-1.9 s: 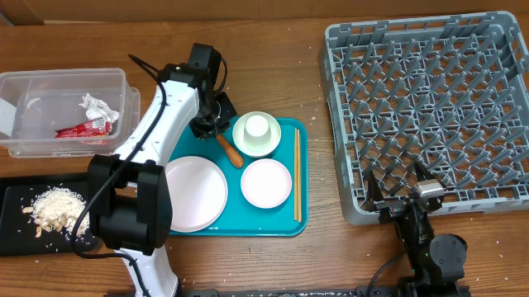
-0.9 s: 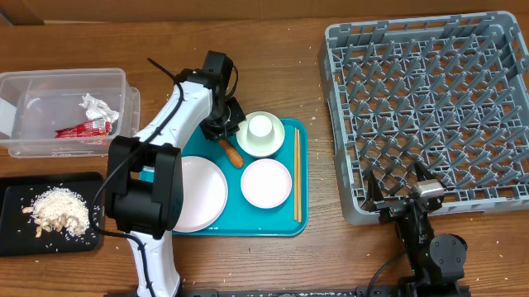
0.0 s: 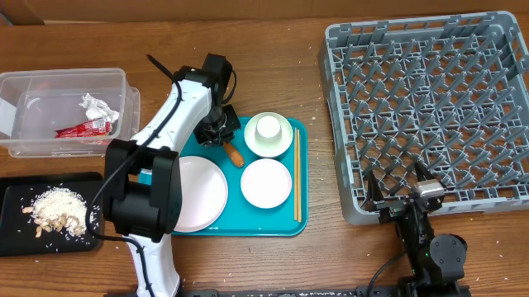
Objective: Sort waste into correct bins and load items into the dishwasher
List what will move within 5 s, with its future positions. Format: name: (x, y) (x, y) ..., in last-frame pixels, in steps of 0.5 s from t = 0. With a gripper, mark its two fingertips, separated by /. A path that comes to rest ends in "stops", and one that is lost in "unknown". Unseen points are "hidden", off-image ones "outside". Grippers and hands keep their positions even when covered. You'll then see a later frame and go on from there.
orange carrot: (228, 148) (229, 149) (227, 153) (223, 149) (158, 132) (82, 157) (53, 192) (54, 209) (61, 212) (67, 215) (65, 215)
robot's left gripper: (223, 143)/(226, 141) (219, 151)/(230, 145) (223, 155)/(231, 150) (219, 146)/(224, 144) (154, 131)/(158, 128) (58, 160)/(61, 154) (52, 199)/(53, 194) (51, 215)/(52, 209) (59, 221)/(62, 209) (50, 223)/(56, 202) (47, 169)/(52, 149)

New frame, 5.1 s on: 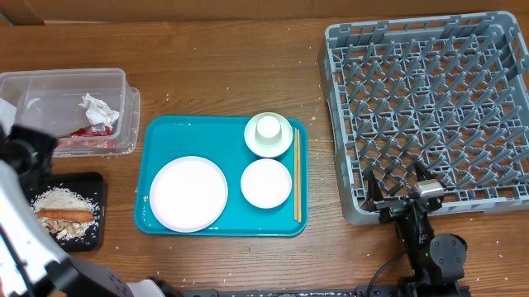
robot's left gripper: (56, 159)/(62, 138) (160, 122)/(193, 101) (209, 132)/(242, 120) (170, 117)/(206, 99) (122, 119)/(156, 94) stops
robot's right gripper: (370, 171)/(413, 162) (370, 171)/(413, 162) (370, 171)/(413, 162) (370, 171)/(413, 162) (368, 170)/(412, 158) (345, 207)/(377, 168) (348, 177)/(379, 138) (291, 126)/(316, 107) (258, 120)/(287, 98) (260, 119)/(293, 109) (244, 137)/(278, 123)

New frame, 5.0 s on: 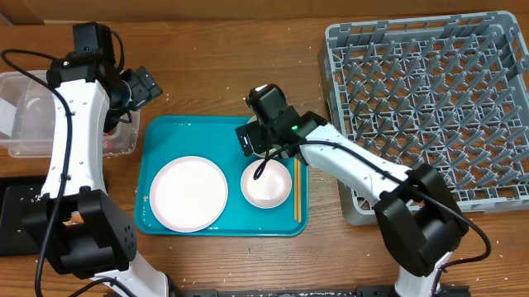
white cup: hidden hidden (311, 76) (396, 85) (449, 102) (448, 108) stops
greenish-white bowl: (268, 135) (268, 135) (268, 135) (268, 135) (268, 135) hidden hidden (268, 135) (268, 135) hidden (372, 63)
robot's right gripper: (244, 137)/(278, 123) (255, 133)/(278, 125) (269, 109)/(293, 103) (440, 54)/(466, 65) (439, 79)/(478, 98) (330, 70)/(365, 73) (231, 154)/(253, 143) (239, 151)/(254, 143) (249, 147)/(249, 147) (277, 81)/(277, 81) (370, 55)/(370, 55)

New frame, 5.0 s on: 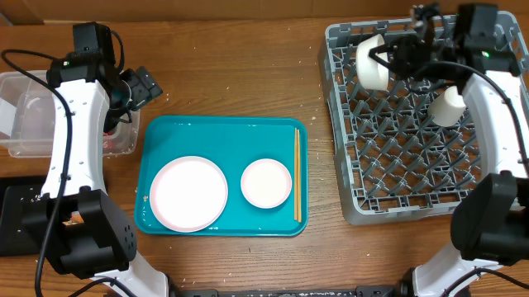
greenish-white bowl: (372, 63) (365, 68) (367, 71) (384, 82) (389, 95) stops
pale pink bowl: (266, 183) (266, 183) (266, 183) (266, 183) (266, 183) (266, 183) (266, 183) (268, 181) (277, 169) (307, 155) (342, 141)
robot's right gripper: (370, 55)/(370, 55) (370, 62)/(370, 62) (369, 64)/(369, 64) (407, 59)/(410, 72) (434, 48)/(462, 75) (282, 119)/(313, 122) (240, 180)/(270, 179) (243, 188)/(263, 186) (255, 177)/(255, 177) (361, 94)/(361, 95) (384, 103)/(384, 103)

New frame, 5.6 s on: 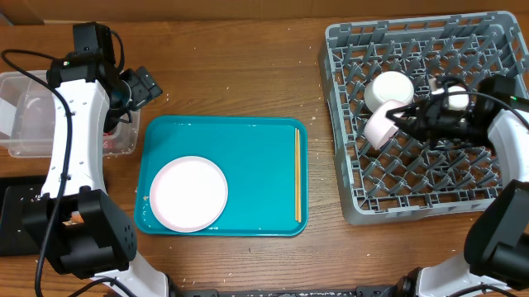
pale pink bowl: (384, 125) (399, 144) (403, 154) stops
robot's right gripper: (387, 116)/(387, 117) (426, 113)/(436, 125) (432, 97)/(458, 117) (303, 115)/(334, 118) (277, 154)/(303, 154) (273, 159)/(298, 158) (274, 163)/(299, 162) (271, 163)/(296, 163) (276, 164)/(296, 163) (295, 161)/(297, 160) (287, 156)/(287, 156)

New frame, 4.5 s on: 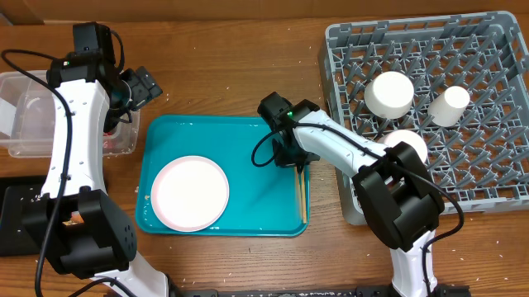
wooden chopstick: (298, 175) (290, 179) (290, 179) (289, 179) (289, 177) (288, 175) (288, 172) (327, 131) (367, 89) hidden hidden
robot's right gripper: (295, 161)/(297, 160) (287, 156)/(287, 156) (305, 120)/(311, 119) (275, 159)/(297, 154) (276, 162)/(294, 157) (285, 160)/(286, 160) (286, 143)/(286, 143) (364, 77)/(364, 77) (365, 71)/(369, 71) (355, 83)/(371, 84) (295, 117)/(318, 116)

